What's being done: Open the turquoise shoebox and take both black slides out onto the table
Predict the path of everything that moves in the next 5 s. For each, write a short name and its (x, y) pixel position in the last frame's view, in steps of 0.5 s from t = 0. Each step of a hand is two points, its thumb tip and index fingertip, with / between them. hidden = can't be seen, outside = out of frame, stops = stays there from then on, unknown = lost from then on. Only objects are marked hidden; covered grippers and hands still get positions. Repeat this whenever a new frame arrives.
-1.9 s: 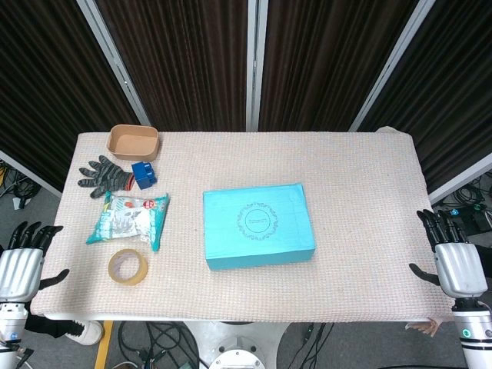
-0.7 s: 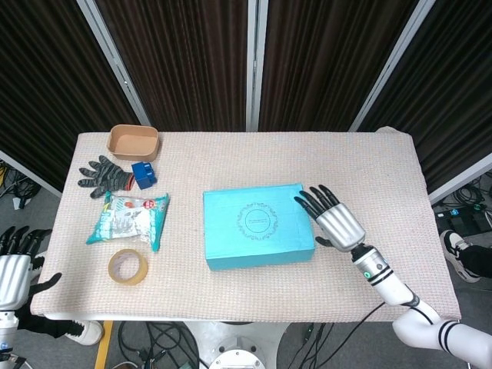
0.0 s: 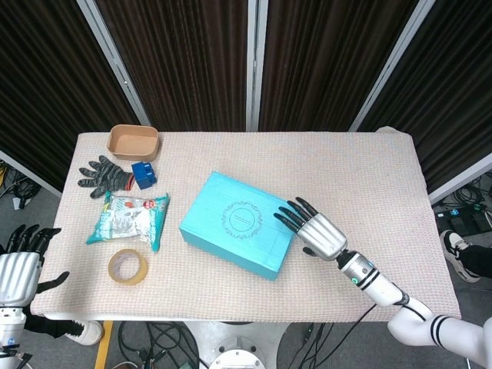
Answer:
turquoise shoebox: (241, 224) (241, 224) (232, 223) (241, 208) (249, 192) (249, 194) (249, 196) stops
black slide sandal: hidden hidden hidden hidden (236, 234) (236, 234) (236, 234) (236, 234) (236, 234) (235, 236) (232, 222)
right robot hand: (303, 249)/(274, 214) (295, 240)/(268, 206) (287, 235)/(264, 213) (293, 217)/(292, 197) (302, 192)/(316, 169) (320, 192)/(335, 146) (285, 228)/(283, 181) (262, 239)/(253, 199) (251, 241)/(241, 205) (234, 244)/(226, 215) (243, 230)/(227, 204)

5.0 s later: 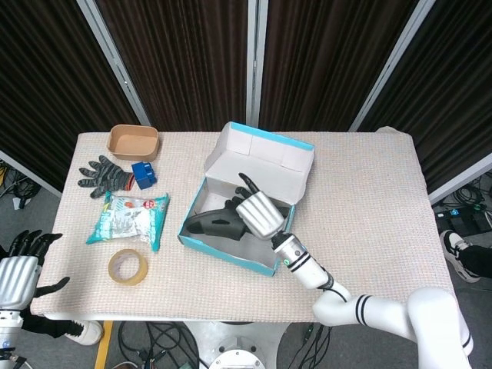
black slide sandal: (232, 222) (291, 205) (334, 220) (350, 222) stops
black slide sandal: (234, 218) (234, 218) (234, 218) (234, 218) (234, 218) (234, 218) (234, 219) (237, 216) (218, 198) (164, 183) (153, 193)
left robot hand: (69, 278)/(61, 234) (70, 273)/(64, 229) (76, 268)/(74, 224) (115, 242)/(120, 197) (177, 224)/(201, 186) (214, 223)/(244, 194) (219, 231)/(237, 200) (219, 229)/(235, 200) (194, 212)/(212, 183) (143, 201)/(156, 169) (129, 210)/(145, 171)
right robot hand: (243, 230)/(227, 204) (310, 214)/(296, 182) (347, 229)/(334, 186) (372, 224)/(364, 170) (389, 214)/(388, 155) (397, 212)/(400, 155) (399, 215)/(404, 158) (401, 217)/(407, 160) (400, 216)/(405, 159) (396, 218)/(400, 161) (403, 230)/(408, 175)

